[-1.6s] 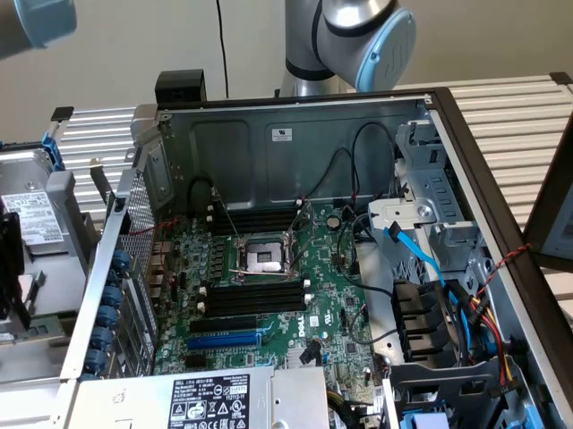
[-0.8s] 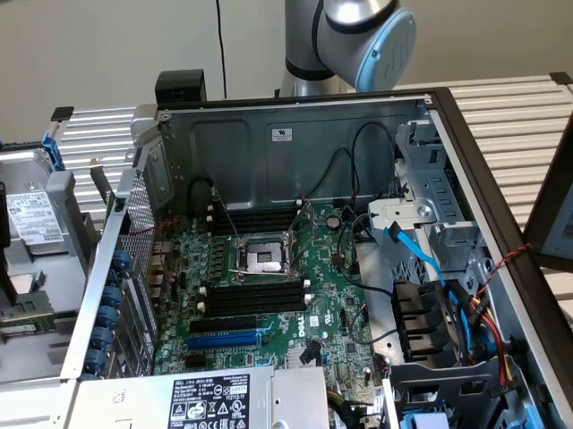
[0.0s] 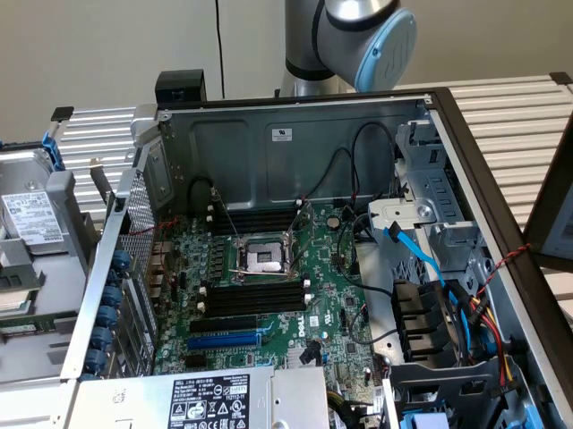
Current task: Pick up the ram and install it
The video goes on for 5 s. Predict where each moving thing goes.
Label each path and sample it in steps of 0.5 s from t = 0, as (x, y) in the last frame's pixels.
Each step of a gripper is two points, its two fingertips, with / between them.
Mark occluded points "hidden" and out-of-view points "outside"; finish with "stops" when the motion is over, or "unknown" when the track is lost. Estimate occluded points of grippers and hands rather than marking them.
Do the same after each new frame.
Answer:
green RAM stick: (0, 281) (0, 261) (0, 240) hidden hidden hidden hidden (0, 177) (0, 175) (0, 171) (11, 169)
black robot gripper: outside outside outside outside outside outside outside outside outside (6, 168)/(9, 162) (23, 166)/(26, 160)

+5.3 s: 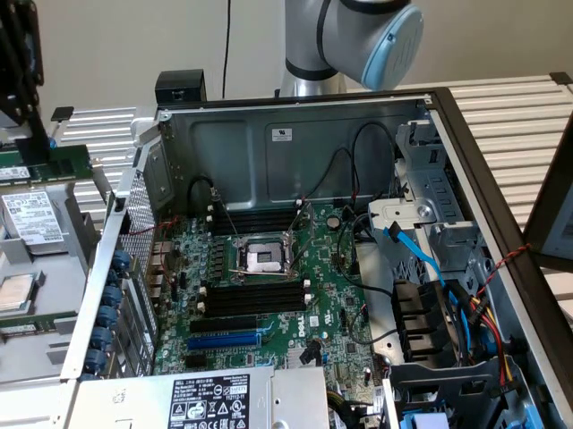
green RAM stick: (19, 167) (42, 165) (66, 163) (90, 160) (113, 158) (137, 155) (161, 152) (184, 150) (207, 148) (227, 146) (234, 141)
black robot gripper: (36, 164)/(39, 158) (60, 162)/(63, 156) (85, 160)/(87, 153) (109, 157)/(112, 151) (134, 154)/(136, 148) (158, 152)/(160, 145) (181, 150)/(183, 143) (205, 148)/(206, 141) (229, 145)/(230, 139) (249, 143)/(250, 137) (255, 138)/(256, 132)

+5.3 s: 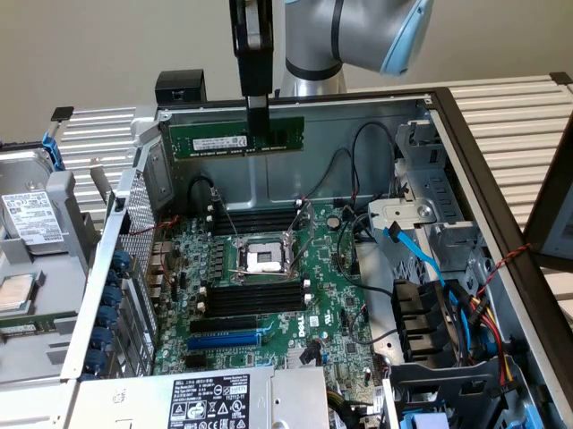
green RAM stick: (237, 138) (239, 133) (242, 131) (243, 131) (243, 131) (243, 134) (244, 141) (245, 149) (247, 156) (248, 163) (249, 171)
black robot gripper: (259, 135)/(260, 129) (261, 131)/(261, 124) (263, 129)/(263, 122) (264, 128)/(264, 122) (264, 128)/(264, 122) (265, 131)/(265, 125) (266, 140)/(266, 133) (266, 147)/(266, 141) (267, 155)/(267, 148) (268, 162)/(268, 156) (268, 170)/(268, 164)

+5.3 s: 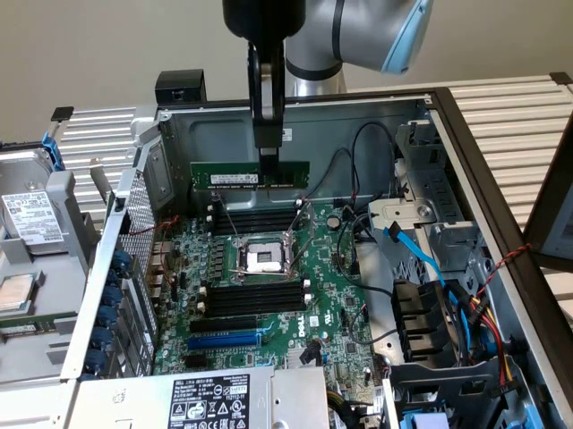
green RAM stick: (250, 175) (250, 183) (251, 191) (252, 198) (253, 205) (254, 211) (255, 218) (256, 224) (257, 234) (258, 246) (259, 257)
black robot gripper: (269, 174)/(269, 168) (269, 182)/(269, 176) (270, 190)/(270, 184) (270, 198)/(270, 191) (271, 204)/(271, 198) (272, 211)/(272, 204) (272, 217)/(272, 211) (273, 224)/(273, 218) (274, 234)/(274, 228) (274, 246)/(274, 240) (275, 258)/(275, 251)

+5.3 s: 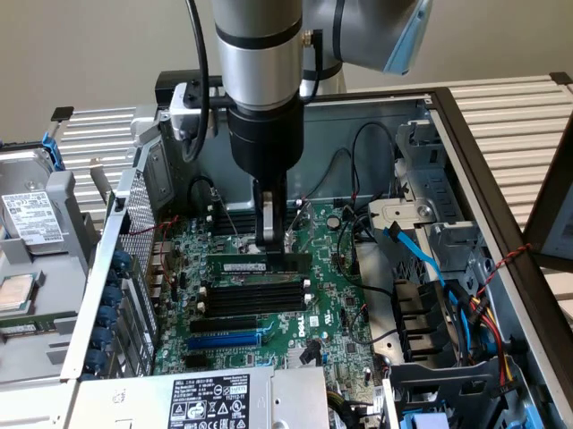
green RAM stick: (260, 264) (259, 271) (258, 278) (257, 283) (256, 286) (255, 289) stops
black robot gripper: (275, 265)/(275, 258) (274, 272)/(274, 266) (272, 279)/(272, 273) (271, 283)/(271, 277) (270, 287)/(270, 280) stops

